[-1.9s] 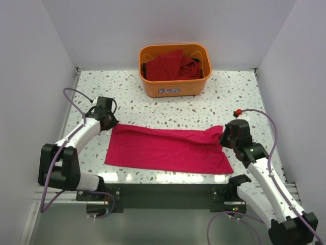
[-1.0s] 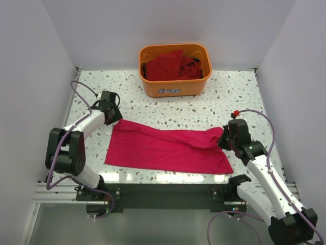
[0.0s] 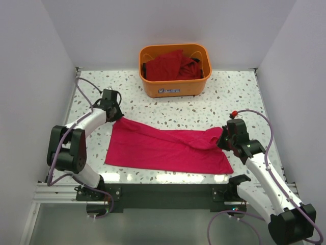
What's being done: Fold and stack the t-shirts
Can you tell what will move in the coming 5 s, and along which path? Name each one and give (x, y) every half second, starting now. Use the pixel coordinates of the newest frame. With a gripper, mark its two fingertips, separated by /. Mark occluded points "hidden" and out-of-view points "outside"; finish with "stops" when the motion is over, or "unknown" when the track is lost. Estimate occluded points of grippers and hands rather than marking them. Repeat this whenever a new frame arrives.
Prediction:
crimson t-shirt: (167, 149) (168, 150) (169, 152) (169, 152) (169, 152) (164, 154) (161, 154) (163, 152) (168, 144) (171, 143) (172, 142)
robot's left gripper: (119, 117)/(119, 117) (115, 129)/(115, 129) (109, 142)/(113, 140) (101, 136)/(116, 126) (118, 141)/(134, 135) (106, 149)/(122, 141) (107, 139)/(123, 131) (115, 147)/(131, 140) (130, 158)/(144, 150) (134, 166)/(149, 157) (117, 165)/(133, 157)
robot's right gripper: (217, 142)/(217, 142) (221, 148)/(221, 148) (219, 157)/(224, 160) (207, 142)/(222, 150) (190, 150)/(205, 155) (198, 161)/(214, 167) (193, 149)/(210, 154) (189, 147)/(205, 151) (189, 121)/(205, 123) (193, 116)/(208, 116) (162, 147)/(176, 136)

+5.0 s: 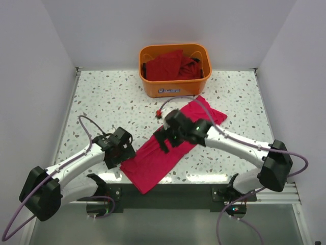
crimson t-shirt: (172, 142) (172, 142) (173, 140) (179, 136) (183, 131) (186, 127) (186, 127) (186, 127) (187, 126) (186, 128) (171, 144)
robot's left gripper: (117, 165)/(133, 157) (121, 169)/(128, 166) (128, 166)/(128, 166) (133, 156)/(133, 156) (155, 127)/(155, 127) (176, 116)/(176, 116) (173, 116)/(185, 114) (156, 119)/(173, 116) (109, 146)/(125, 136) (106, 150)/(121, 140) (98, 149)/(114, 138)
robot's right gripper: (162, 147)/(176, 136) (142, 200)/(149, 182) (141, 191)/(141, 190) (142, 177)/(142, 177) (167, 143)/(167, 143) (186, 134)/(186, 134) (192, 132)/(197, 131) (179, 136)/(195, 130) (156, 149)/(165, 139) (165, 143)/(165, 143) (146, 164)/(146, 164)

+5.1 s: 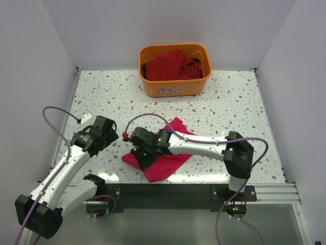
crimson t-shirt: (163, 153) (169, 148) (175, 142) (178, 141) (179, 140) (180, 140) (180, 139) (180, 139) (180, 139) (191, 136) (212, 124)
robot's left gripper: (96, 148)/(112, 137) (94, 144)/(110, 133) (96, 143)/(112, 133) (97, 142)/(114, 132) (100, 140)/(116, 131) (101, 141)/(117, 131) (100, 140)/(116, 131) (101, 139)/(118, 131) (103, 141)/(120, 133) (103, 139)/(120, 131) (101, 135)/(119, 128)
robot's right gripper: (142, 168)/(142, 168) (153, 146)/(153, 146) (177, 130)/(177, 130) (192, 129)/(196, 130) (188, 120)/(204, 120) (167, 140)/(183, 133) (169, 139)/(184, 131) (187, 147)/(202, 152) (187, 148)/(195, 152) (206, 141)/(206, 141) (228, 116)/(228, 116)

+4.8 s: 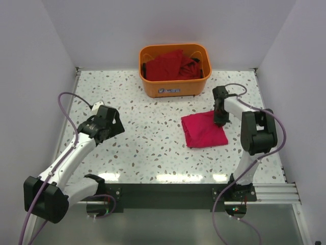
crimson t-shirt: (204, 130) (225, 114) (230, 108) (229, 109) (231, 105) (233, 98) stops
robot's left gripper: (102, 136)/(119, 129) (102, 131)/(119, 125) (102, 129)/(119, 122) (101, 128)/(118, 120) (101, 128)/(118, 121) (101, 130)/(118, 123) (101, 129)/(118, 122) (100, 128)/(118, 121) (99, 128)/(116, 120) (94, 127)/(111, 118) (92, 128)/(110, 118)
robot's right gripper: (220, 126)/(220, 126) (242, 110)/(242, 110) (243, 105)/(247, 106) (232, 97)/(250, 101) (216, 110)/(231, 111) (220, 97)/(235, 99) (225, 86)/(240, 89) (226, 98)/(228, 99) (224, 94)/(230, 95) (231, 99)/(250, 105) (225, 120)/(243, 126)

